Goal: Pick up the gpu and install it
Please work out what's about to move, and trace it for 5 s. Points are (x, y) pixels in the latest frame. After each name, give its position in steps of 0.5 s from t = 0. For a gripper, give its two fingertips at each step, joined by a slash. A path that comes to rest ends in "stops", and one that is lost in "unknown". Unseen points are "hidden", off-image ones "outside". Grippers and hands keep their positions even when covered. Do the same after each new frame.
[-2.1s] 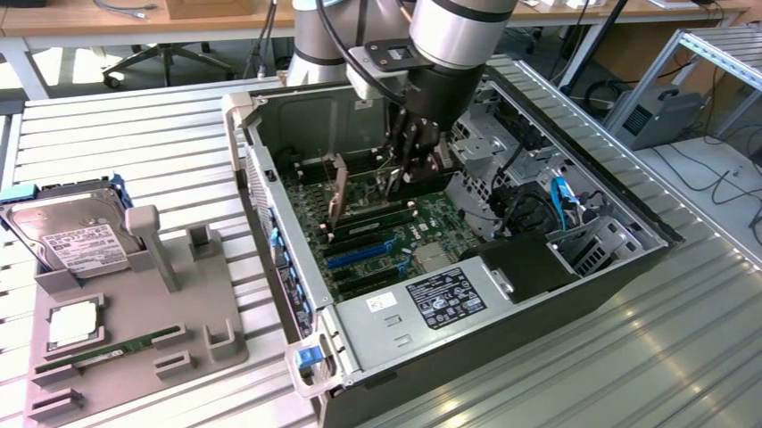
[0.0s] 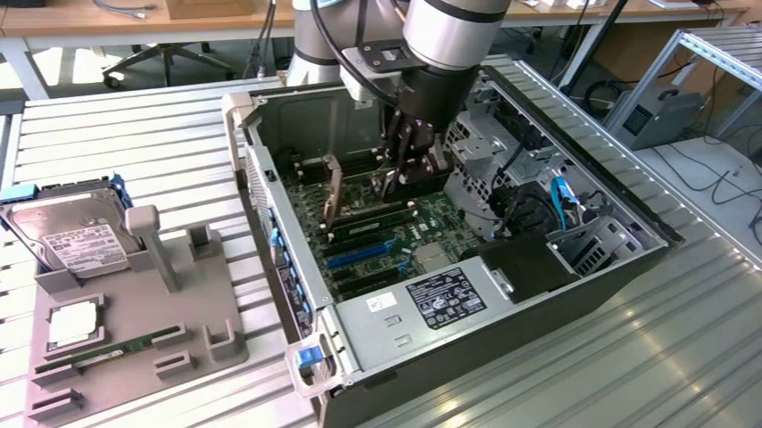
graphics card: (386, 191) (383, 192) (381, 192) (379, 193) (378, 194) (378, 196) (377, 198) (377, 200) (377, 202) stops
gripper: (391, 176)/(397, 187) (389, 176)/(395, 187) (387, 177)/(392, 188) (384, 178)/(390, 189) (383, 179)/(389, 190) (383, 181)/(388, 192) (382, 184)/(388, 195) (382, 186)/(387, 196) stops

